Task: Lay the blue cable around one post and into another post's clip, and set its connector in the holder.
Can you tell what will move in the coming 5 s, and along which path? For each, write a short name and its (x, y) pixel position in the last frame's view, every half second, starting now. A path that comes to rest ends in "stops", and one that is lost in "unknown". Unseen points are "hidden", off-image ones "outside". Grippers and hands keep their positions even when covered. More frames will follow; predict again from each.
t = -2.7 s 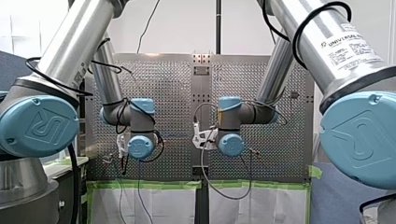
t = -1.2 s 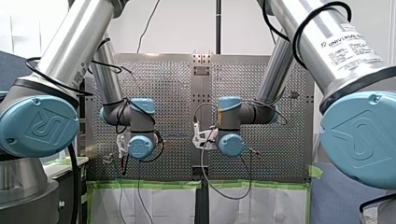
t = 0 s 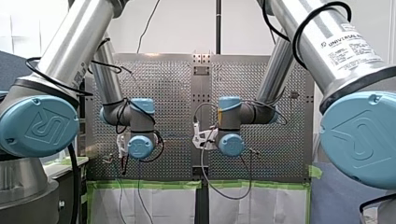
blue cable: (152, 176) (152, 176) (152, 176) (152, 176) (152, 176) (152, 176) (150, 177) (148, 177) (147, 177) (147, 173) (148, 165)
robot's left gripper: (156, 136) (156, 136) (156, 136) (156, 136) (156, 136) (156, 136) (154, 139) (143, 154) (144, 154) (144, 139) (144, 125)
robot's right gripper: (215, 133) (215, 133) (215, 133) (215, 133) (215, 133) (215, 133) (214, 134) (208, 149) (205, 141) (204, 124) (208, 108)

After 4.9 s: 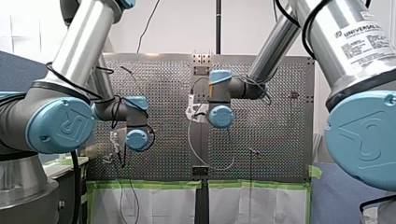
blue cable: (148, 167) (148, 155) (148, 142) (146, 132) (143, 125) (136, 118) (131, 114) (129, 111) (127, 117) (121, 125) (121, 131)
robot's left gripper: (144, 128) (144, 112) (139, 103) (135, 87) (125, 74) (117, 60) (115, 40) (116, 45) (109, 46) (106, 56) (107, 64)
robot's right gripper: (208, 112) (204, 88) (204, 69) (201, 63) (198, 60) (193, 64) (186, 58) (183, 51) (182, 56) (180, 66) (180, 68)

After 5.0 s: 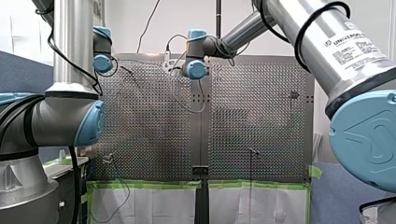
blue cable: (121, 131) (122, 135) (124, 137) (126, 138) (127, 138) (130, 137) (133, 135) (137, 133) (144, 132) (150, 130) (156, 129)
robot's left gripper: (107, 64) (111, 72) (113, 79) (114, 82) (115, 83) (114, 84) (115, 87) (119, 98) (120, 98) stops
robot's right gripper: (180, 68) (181, 72) (183, 76) (188, 82) (196, 90) (205, 99) (219, 107) (237, 116) (255, 123) (274, 130) (288, 145)

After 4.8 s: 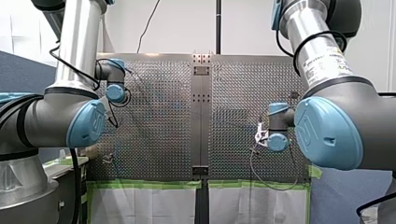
blue cable: (154, 129) (159, 130) (164, 131) (167, 131) stops
robot's left gripper: (123, 98) (124, 98) (126, 98) (128, 98) (129, 98) (129, 97) (122, 95) (116, 97) (115, 91) (117, 69) (121, 47)
robot's right gripper: (282, 137) (294, 160) (293, 168) (294, 159) (290, 158) (285, 163) (278, 164) stops

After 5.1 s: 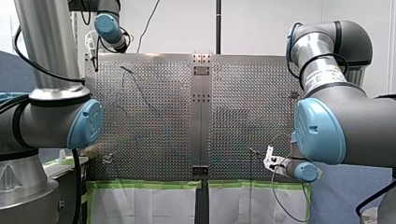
robot's left gripper: (122, 47) (126, 44) (122, 34) (120, 40) (119, 44) (112, 50) (111, 52) (111, 52) (112, 52) (119, 56) (135, 78)

